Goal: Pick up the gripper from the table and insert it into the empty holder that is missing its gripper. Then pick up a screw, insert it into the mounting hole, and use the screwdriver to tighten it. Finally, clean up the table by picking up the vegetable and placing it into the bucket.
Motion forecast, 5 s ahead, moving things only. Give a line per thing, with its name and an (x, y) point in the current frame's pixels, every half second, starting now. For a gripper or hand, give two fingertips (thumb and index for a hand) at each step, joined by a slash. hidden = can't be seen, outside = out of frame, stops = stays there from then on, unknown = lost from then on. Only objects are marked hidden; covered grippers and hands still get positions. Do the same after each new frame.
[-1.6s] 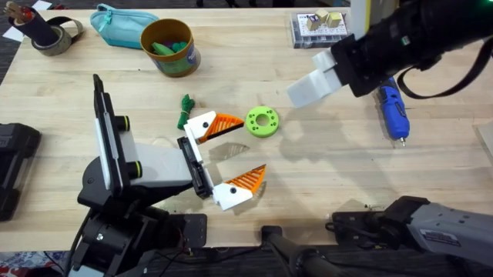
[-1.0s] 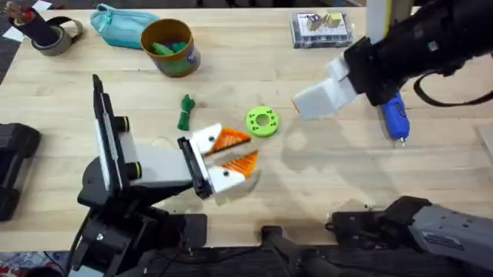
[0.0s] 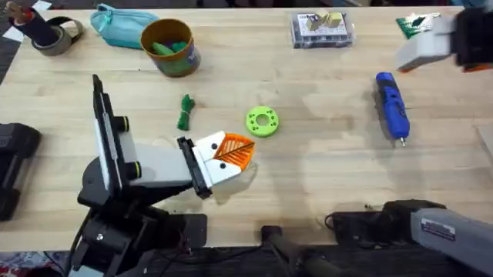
blue electric screwdriver: (393, 107) (393, 107) (393, 107) (393, 107) (393, 107) (394, 106) (396, 102) (406, 40) hidden hidden hidden
robot's right gripper: (403, 69)/(463, 68) (417, 67)/(468, 75) (382, 89)/(418, 96) (376, 87)/(409, 90) (372, 98)/(404, 98) (388, 97)/(392, 97) (390, 97)/(390, 97) (418, 8)/(418, 8) outside outside outside

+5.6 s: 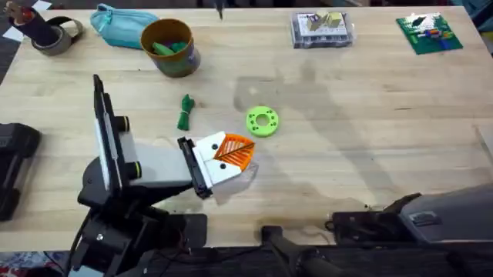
blue electric screwdriver: (219, 0) (229, 1) (223, 3) (217, 14) (211, 24) (206, 35) (202, 46) (196, 54) (193, 63) (191, 67) (189, 69)
robot's right gripper: outside outside outside outside outside outside (176, 19)/(176, 19) (168, 37)/(168, 37) (170, 71)/(170, 71) (168, 79)/(168, 79) (169, 82)/(169, 82)

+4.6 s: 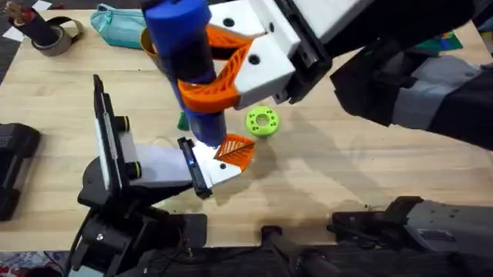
blue electric screwdriver: (191, 68) (189, 69) (186, 74) (183, 78) (183, 78) (183, 78) (183, 79) stops
robot's right gripper: (169, 80)/(169, 80) (169, 83)/(169, 83) (169, 85)/(169, 85) (166, 90)/(166, 90) (167, 91)/(167, 91) (167, 91)/(167, 91) (167, 91)/(167, 91) (165, 95)/(165, 95) stops

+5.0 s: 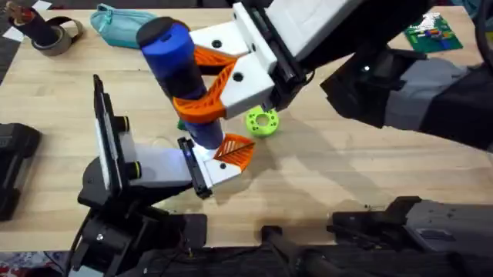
blue electric screwdriver: (182, 82) (179, 69) (186, 42) (243, 22) (315, 24) (345, 45) (342, 67) (338, 73) stops
robot's left gripper: (255, 145)/(255, 145) (255, 145)/(255, 145) (255, 145)/(255, 145) (255, 145)/(255, 145) (255, 145)/(255, 145) (255, 145)/(255, 145) (255, 145)/(255, 145) (255, 145)/(255, 145) (244, 124)/(265, 165) (192, 64)/(237, 99) (161, 40)/(206, 48)
robot's right gripper: (166, 96)/(166, 96) (166, 96)/(166, 96) (159, 38)/(159, 38) outside outside (327, 44)/(327, 44) (327, 69)/(327, 69) (326, 86)/(324, 58) (324, 63)/(338, 30) outside outside

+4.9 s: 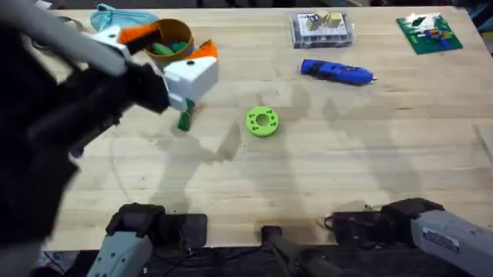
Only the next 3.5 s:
blue electric screwdriver: (337, 72) (337, 72) (337, 72) (337, 72) (337, 72) (338, 71) (337, 75) (332, 97)
human hand: outside outside outside outside (343, 235)/(352, 219) (335, 164)/(349, 150) (324, 77)/(344, 65) (324, 102)/(342, 92)
robot's left gripper: (163, 33)/(211, 46) (143, 87)/(183, 87) (157, 107)/(190, 105) stops
robot's right gripper: outside (379, 76)/(433, 70) (369, 87)/(418, 81) stops

